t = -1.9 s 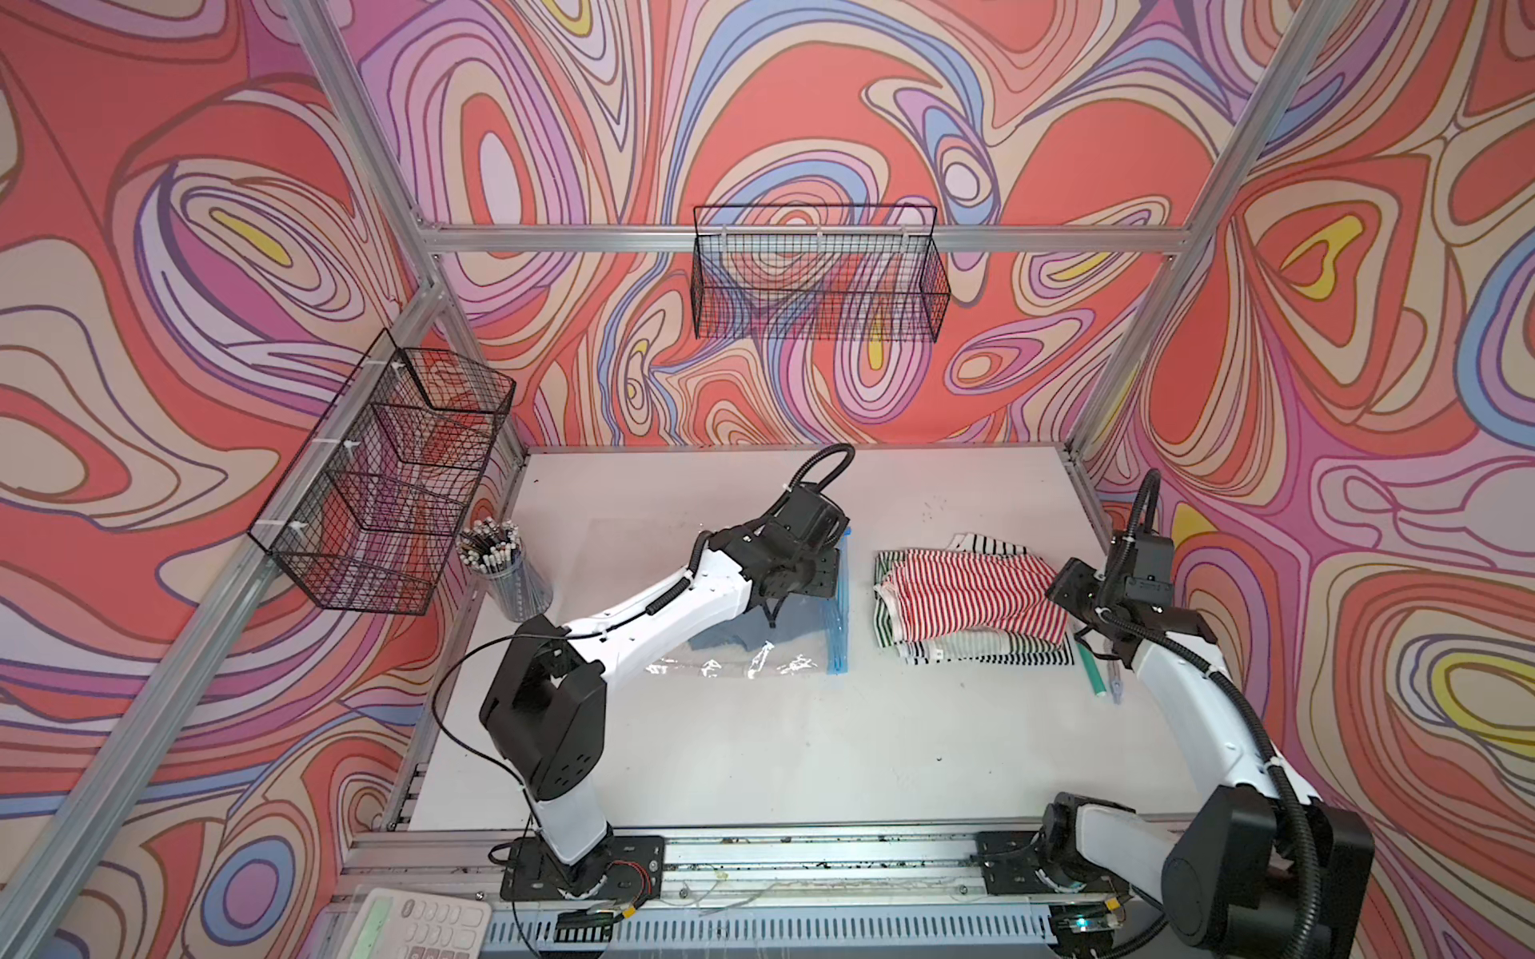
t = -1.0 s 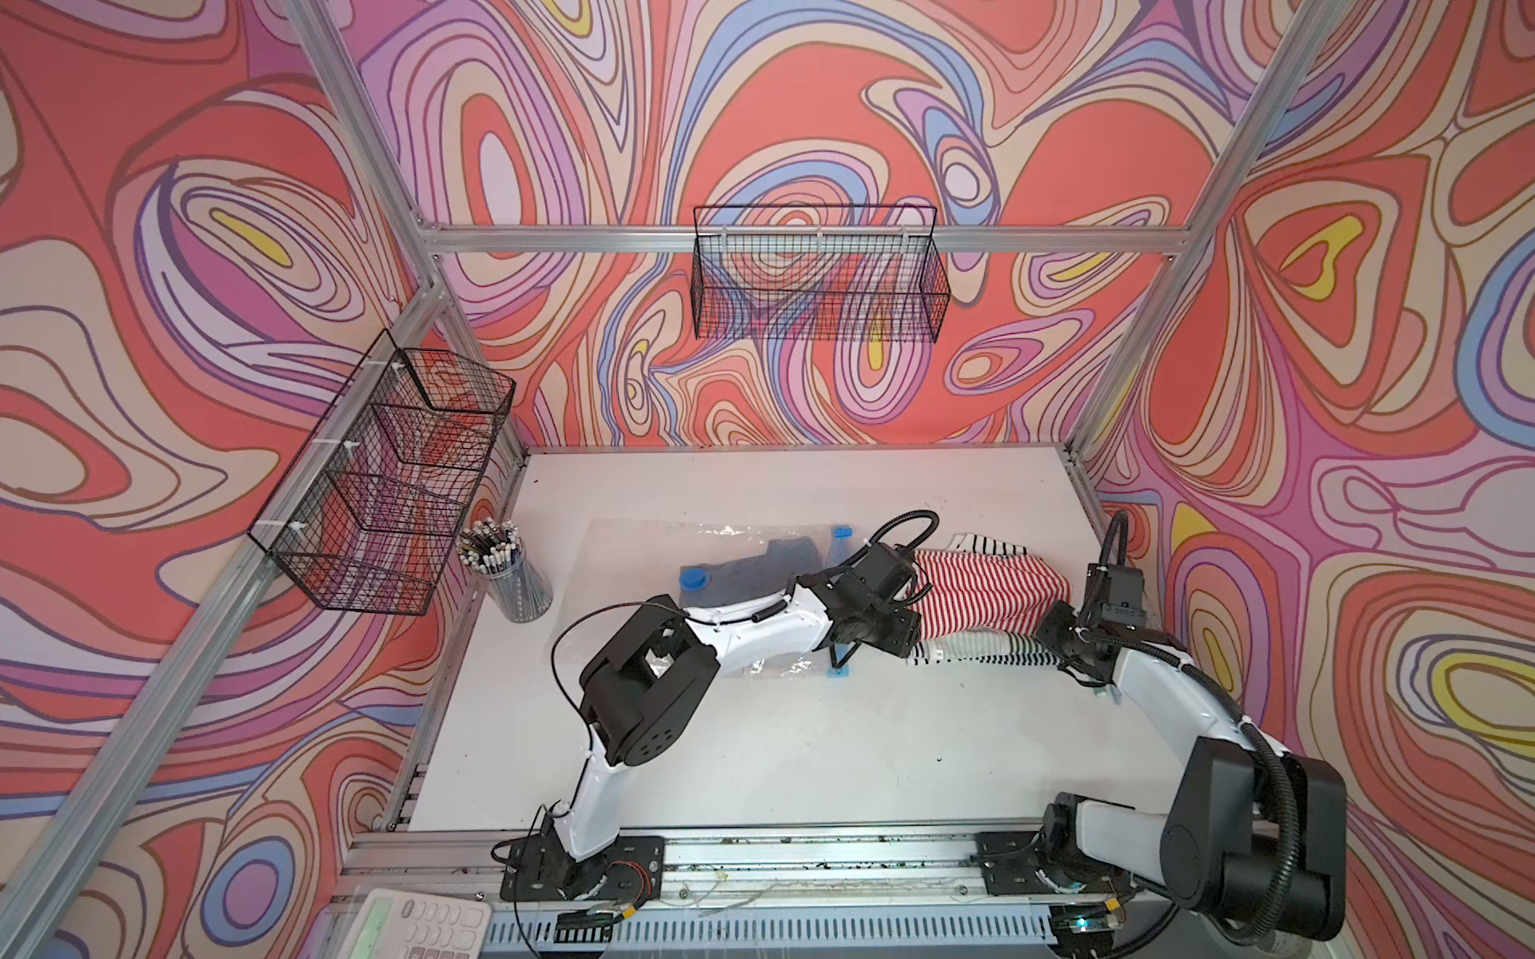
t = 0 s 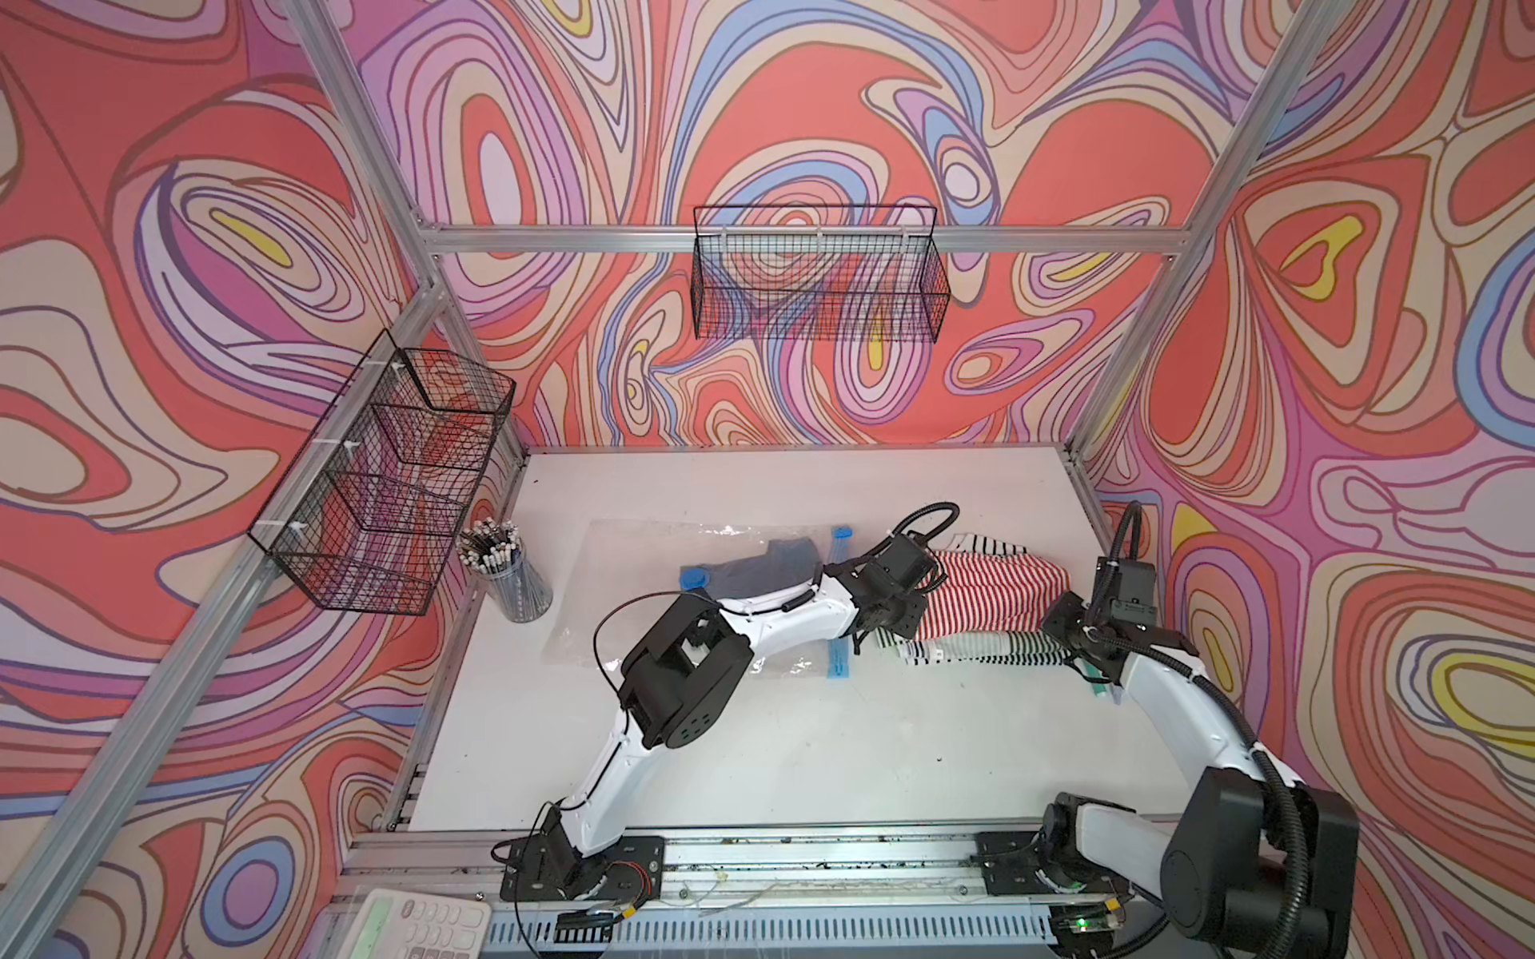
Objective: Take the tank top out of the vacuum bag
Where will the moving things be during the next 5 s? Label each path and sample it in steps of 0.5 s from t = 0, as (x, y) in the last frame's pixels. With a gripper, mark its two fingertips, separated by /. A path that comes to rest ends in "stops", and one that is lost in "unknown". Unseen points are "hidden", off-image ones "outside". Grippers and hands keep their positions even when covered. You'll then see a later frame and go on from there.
robot's left gripper: (893, 603)/(917, 614) (882, 587)/(904, 596) (859, 608)/(879, 616) (859, 582)/(881, 590) (835, 577)/(865, 586) (815, 597)/(846, 606) (811, 587)/(834, 594) (807, 592)/(828, 597) (809, 597)/(814, 599) stops
robot's right gripper: (1060, 622)/(1060, 622) (1060, 626)/(1060, 626) (1061, 631)/(1061, 631) (1049, 650)/(1053, 654) (1037, 601)/(1079, 635) (1004, 568)/(1036, 598) (958, 566)/(990, 592) (932, 565)/(965, 590) (877, 594)/(899, 607) (835, 622)/(849, 627) (822, 610)/(834, 615)

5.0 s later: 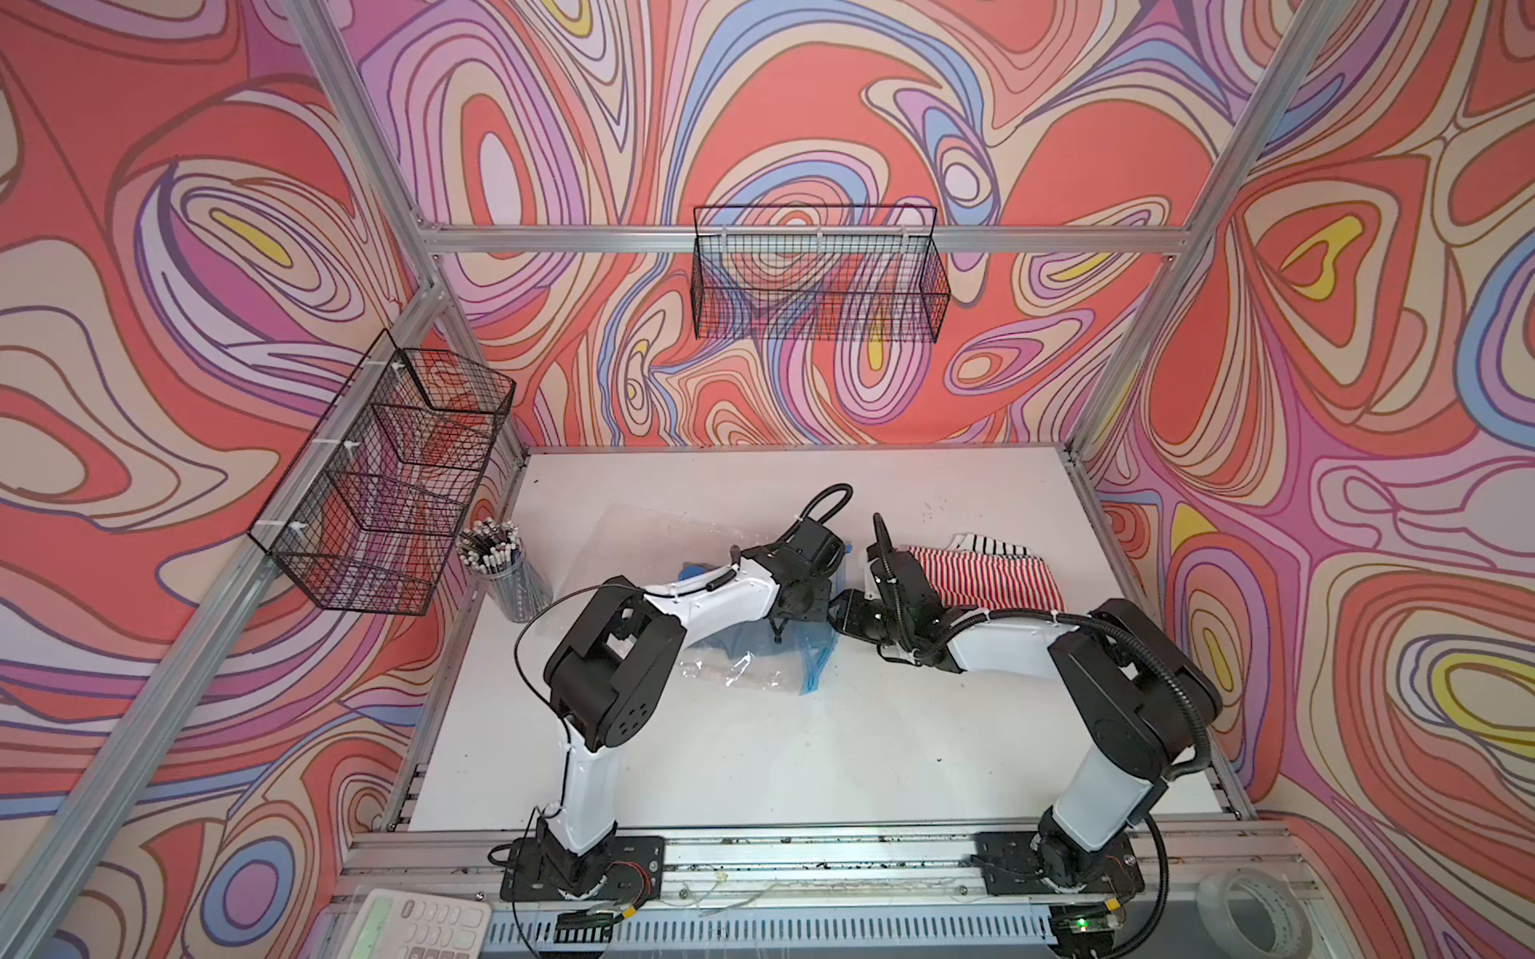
blue-grey tank top: (758, 604) (758, 604) (758, 604) (764, 605) (790, 606) (843, 591) (892, 575) (938, 570) (966, 568) stops
robot's left gripper: (806, 603)/(808, 604) (810, 605)/(811, 605) (805, 602)/(806, 602) (796, 595)/(797, 595) (777, 587)/(778, 587) stops
robot's right gripper: (822, 610)/(834, 615) (815, 613)/(828, 618) (815, 613)/(815, 613) (819, 600)/(819, 600) (844, 573)/(844, 573) (901, 554)/(901, 554) (963, 544)/(963, 544) (1012, 547)/(1012, 547) (1051, 548)/(1051, 548) (1040, 528)/(1040, 528) (1032, 538)/(1032, 538)

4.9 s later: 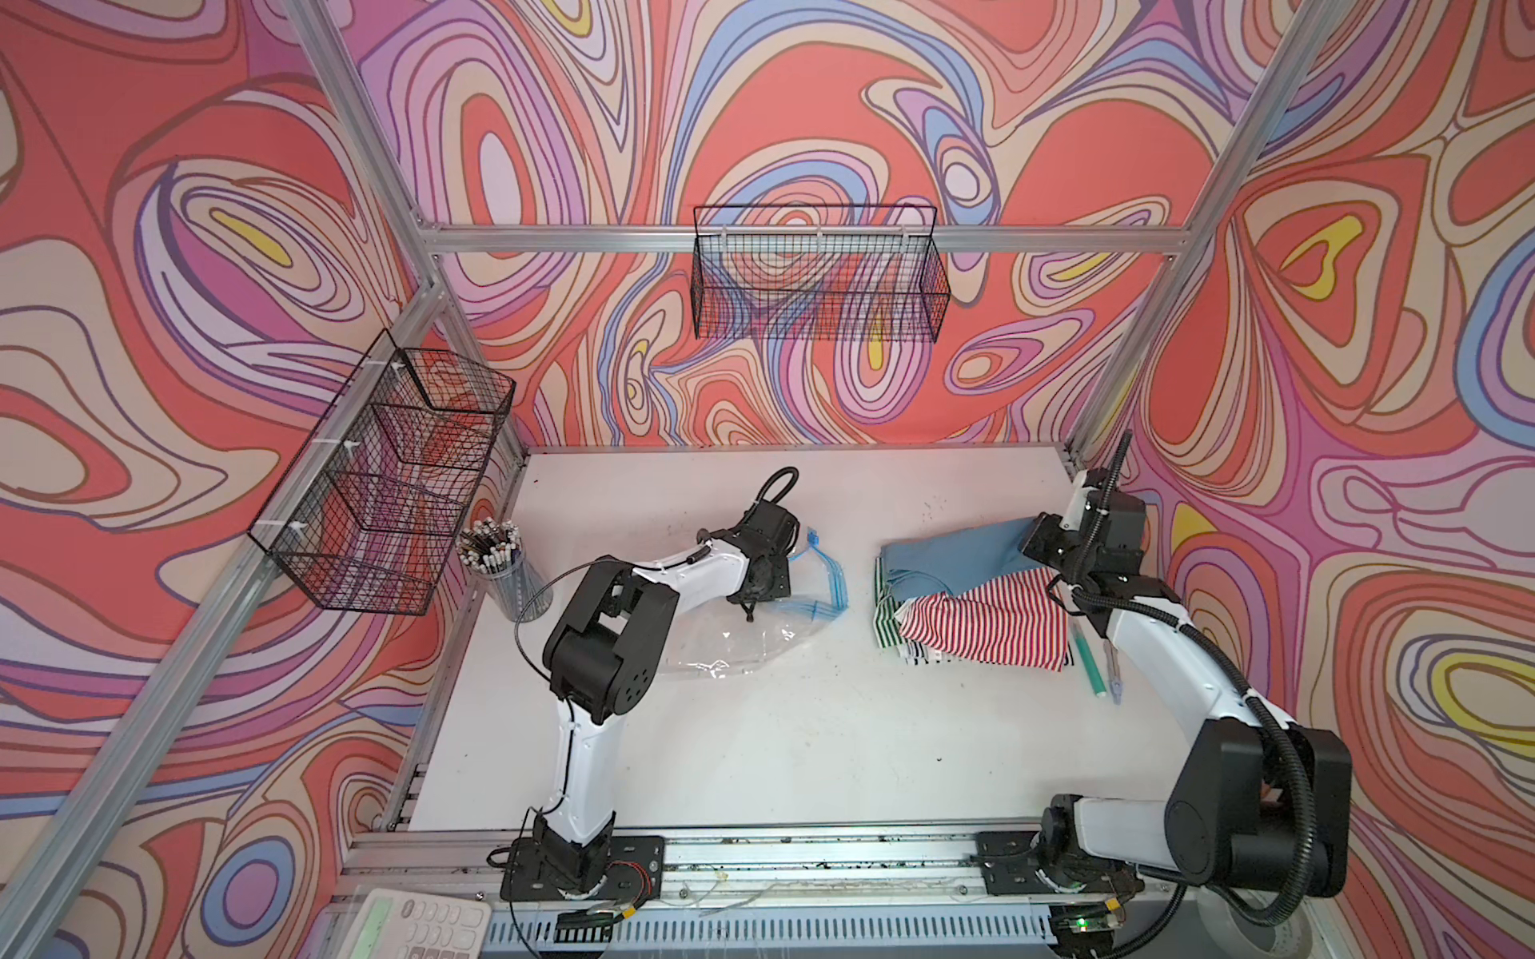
blue-grey tank top: (959, 559) (957, 575) (962, 585) stops
robot's left gripper: (765, 589)/(766, 588) (762, 591)/(770, 590) (753, 567)/(803, 570) (819, 581)/(863, 588) (857, 586)/(892, 590) (887, 586)/(900, 586) (894, 577)/(895, 577) (891, 588)/(892, 588) (841, 592)/(881, 600) (675, 549)/(737, 550) (590, 605)/(652, 604)
robot's right gripper: (1034, 524)/(1034, 524) (1039, 575)/(1039, 575) (1028, 600)/(1054, 616) (1007, 632)/(1033, 649) (1016, 626)/(1024, 631) (1023, 626)/(1023, 626) (1034, 622)/(1034, 622) (1038, 633)/(1038, 633) (1026, 611)/(1071, 642) (1024, 554)/(1071, 583) (1036, 572)/(1085, 600)

